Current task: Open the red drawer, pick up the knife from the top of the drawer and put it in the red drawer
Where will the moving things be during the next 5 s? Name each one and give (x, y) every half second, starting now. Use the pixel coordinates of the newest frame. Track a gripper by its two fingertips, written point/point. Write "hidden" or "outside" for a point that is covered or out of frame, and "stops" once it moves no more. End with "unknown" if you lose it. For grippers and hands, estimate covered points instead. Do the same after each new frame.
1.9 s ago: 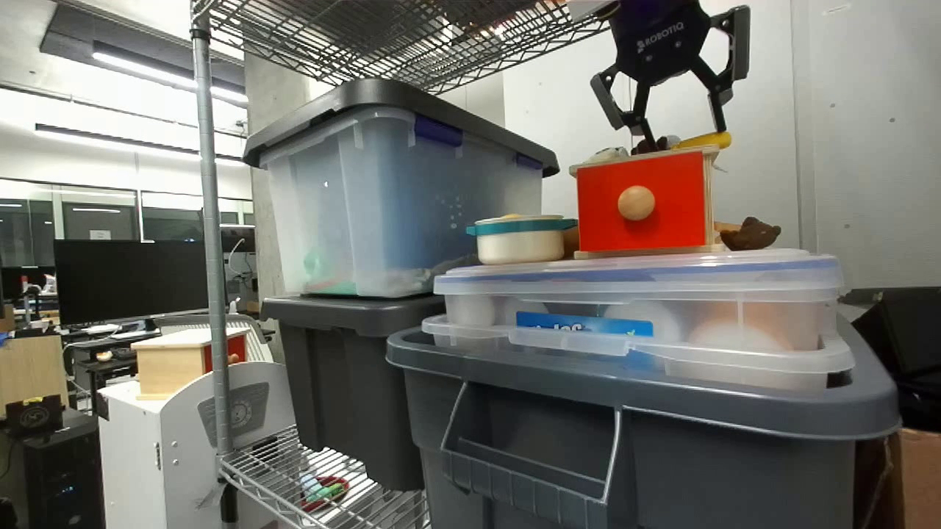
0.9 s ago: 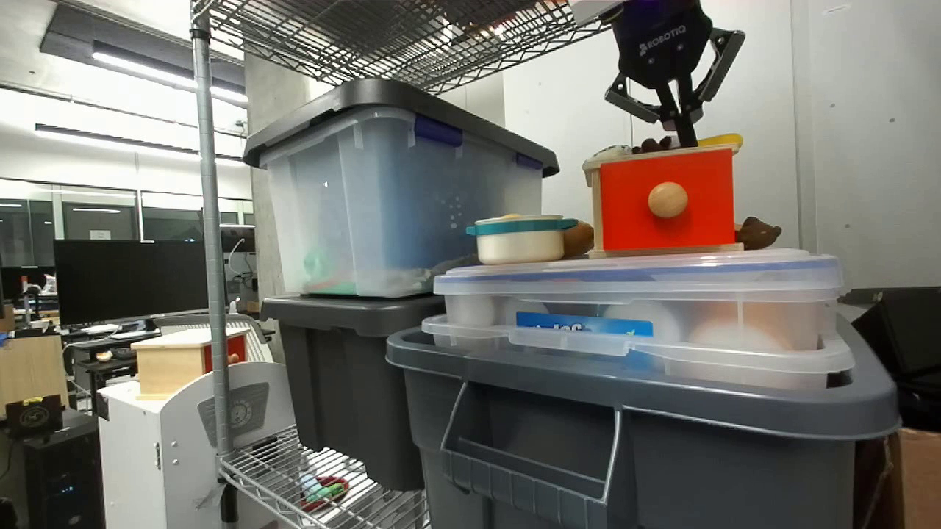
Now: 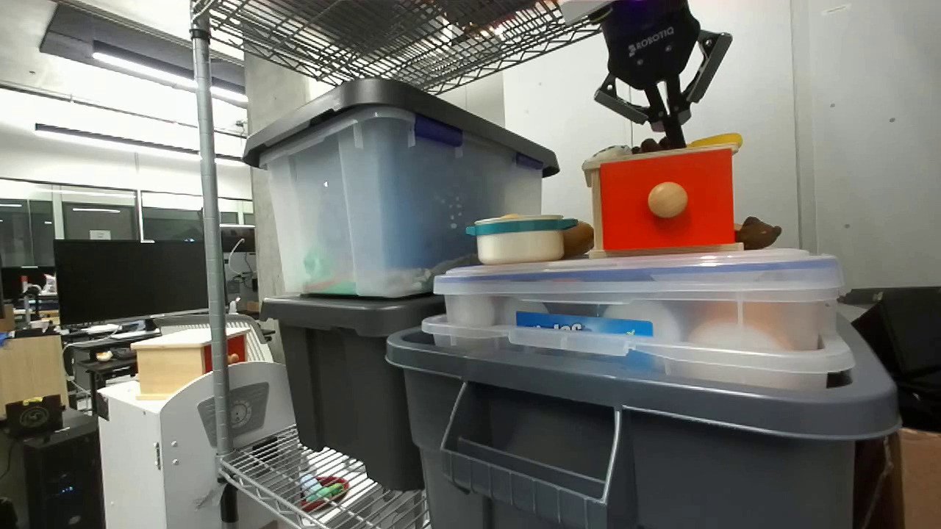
gripper: (678, 150)/(677, 150) (671, 148)/(667, 150) (688, 133)/(633, 153) (700, 123)/(608, 156) (705, 127)/(610, 159) (719, 124)/(621, 159) (722, 130)/(622, 165) (707, 137)/(611, 170) (683, 148)/(592, 178) (683, 123)/(592, 156) (689, 107)/(597, 143)

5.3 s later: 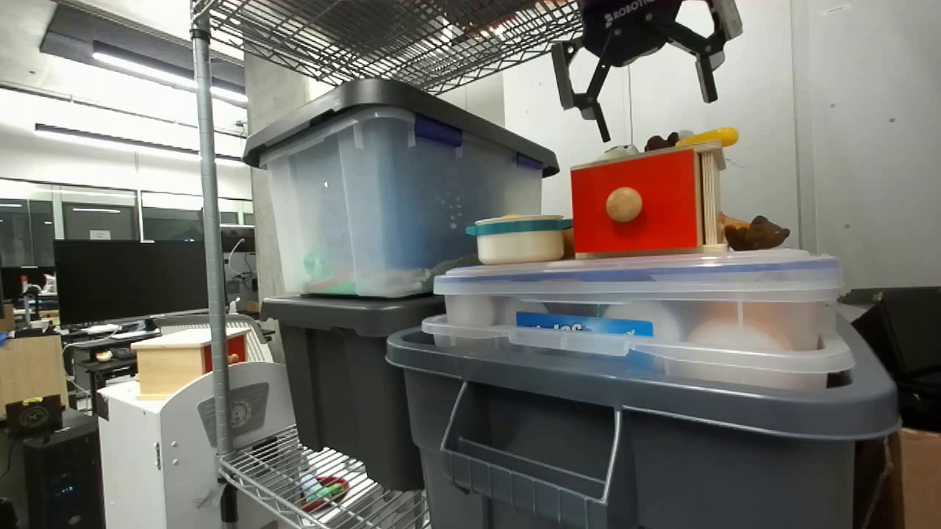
yellow-handled toy knife: (697, 143) (697, 143) (697, 143) (697, 143) (697, 143) (697, 143) (704, 142) (706, 139) (699, 132) (690, 121) (682, 117)
brown and white plush toy: (669, 144) (669, 144) (669, 144) (669, 144) (669, 144) (669, 144) (671, 144) (750, 192) (830, 264) (848, 300) (845, 301)
gripper: (706, 104)/(611, 141) (733, 101)/(637, 140) (759, 104)/(662, 143) (764, 111)/(669, 149) (761, 123)/(670, 158) (754, 145)/(665, 175) (737, 153)/(676, 173) (713, 142)/(695, 148) (706, 138)/(688, 144) (694, 118)/(677, 123) (689, 120)/(671, 126)

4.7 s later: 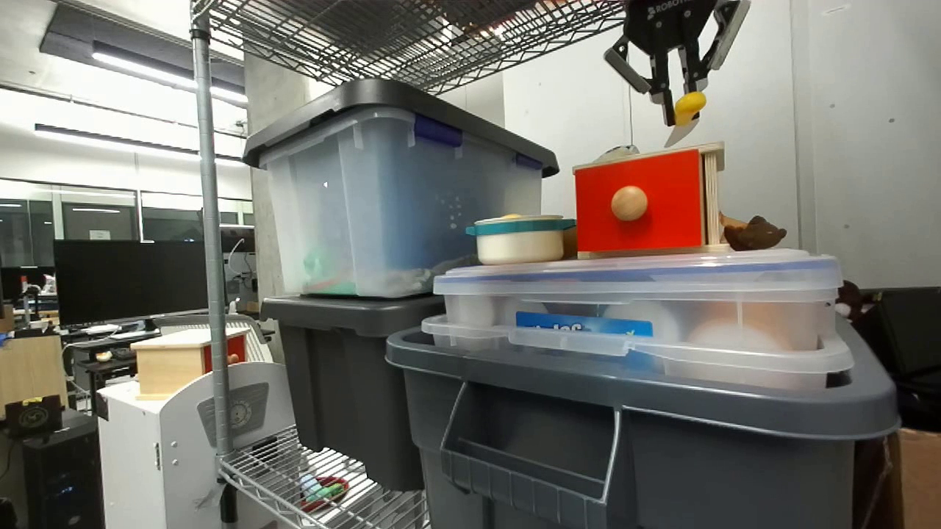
yellow-handled toy knife: (684, 116) (681, 117) (687, 137) (685, 130) (679, 123) (680, 125) (679, 132) (674, 133) (666, 128) stops
gripper: (691, 119)/(673, 125) (688, 123)/(670, 128) (692, 143)/(674, 148) (689, 135)/(671, 140) (685, 131)/(666, 135) (686, 132)/(667, 137) (685, 142)/(666, 146) (680, 142)/(661, 146) (671, 137)/(651, 141) stops

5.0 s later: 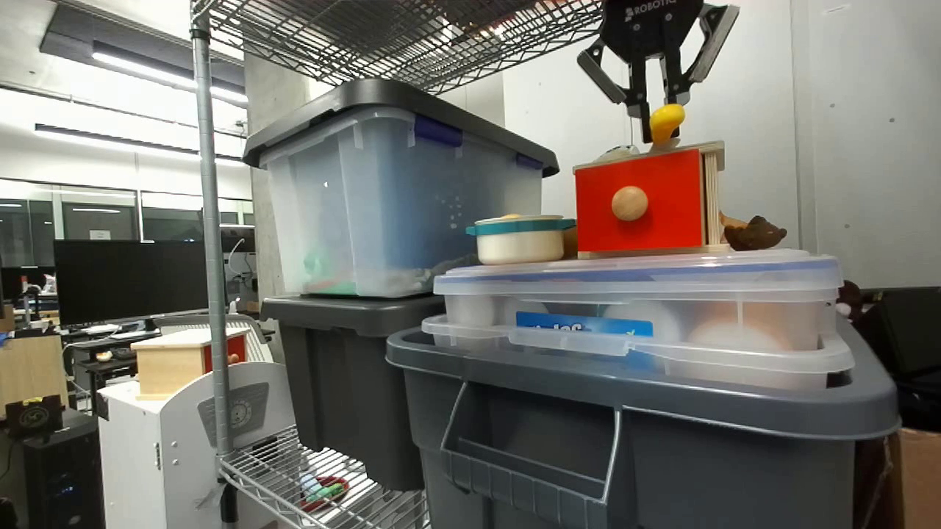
yellow-handled toy knife: (663, 129) (662, 131) (657, 132) (654, 132) (648, 134) (647, 137) (649, 137) (642, 139) (643, 136) (648, 133) (652, 130)
gripper: (670, 138)/(650, 143) (669, 141)/(649, 145) (665, 142)/(645, 147) (663, 143)/(643, 147) (657, 145)/(636, 149) (656, 149)/(635, 153) (658, 149)/(637, 153) (652, 153)/(630, 157) (653, 150)/(631, 154) (658, 148)/(635, 152) (661, 145)/(638, 149)

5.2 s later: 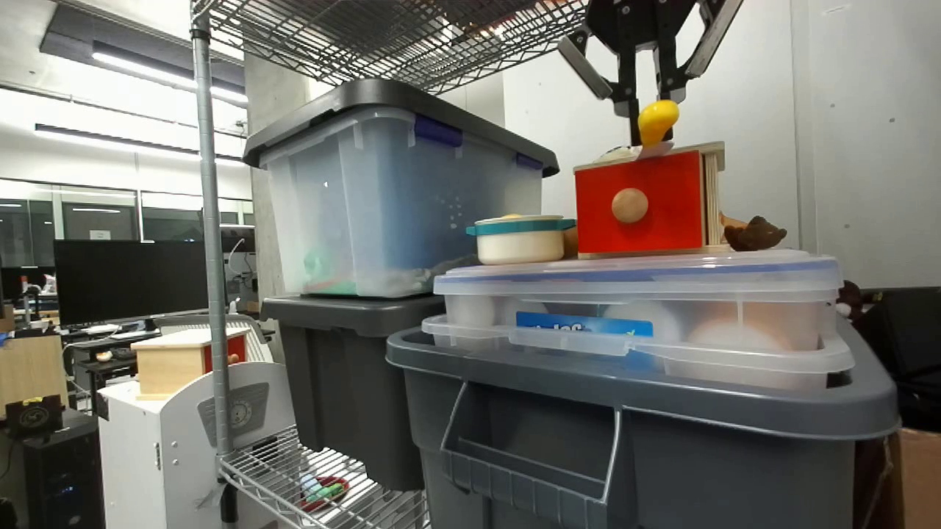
yellow-handled toy knife: (653, 128) (653, 133) (655, 141) (658, 139) (660, 137) (660, 136) (660, 135) (654, 129) (644, 126) (630, 131) (622, 132)
gripper: (663, 141)/(640, 146) (660, 146)/(637, 150) (661, 153)/(639, 157) (662, 151)/(640, 155) (662, 151)/(641, 154) (663, 149)/(642, 152) (663, 149)/(641, 152) (657, 141)/(636, 144) (648, 141)/(626, 144) (637, 145)/(615, 148) (627, 152)/(604, 155)

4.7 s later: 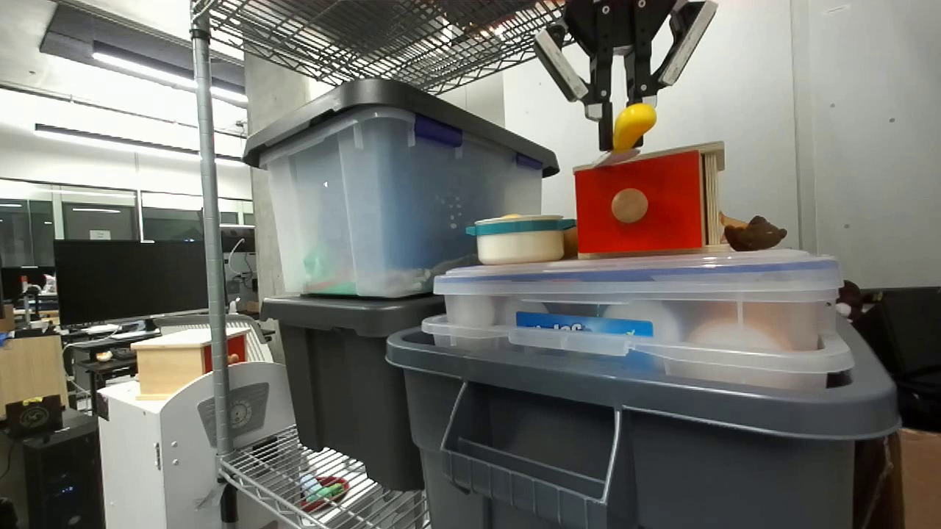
yellow-handled toy knife: (626, 134) (620, 132) (613, 129) (602, 120) (591, 129) (568, 122) (548, 115) (545, 114) (547, 111) (555, 116) (565, 124)
gripper: (633, 148)/(610, 151) (624, 154)/(601, 157) (620, 142)/(596, 145) (610, 130)/(586, 134) (598, 142)/(575, 145) (576, 144)/(553, 147) (558, 127)/(533, 130) (557, 126)/(531, 129) (550, 127)/(526, 129) (571, 121)/(547, 124) (579, 137)/(555, 140)

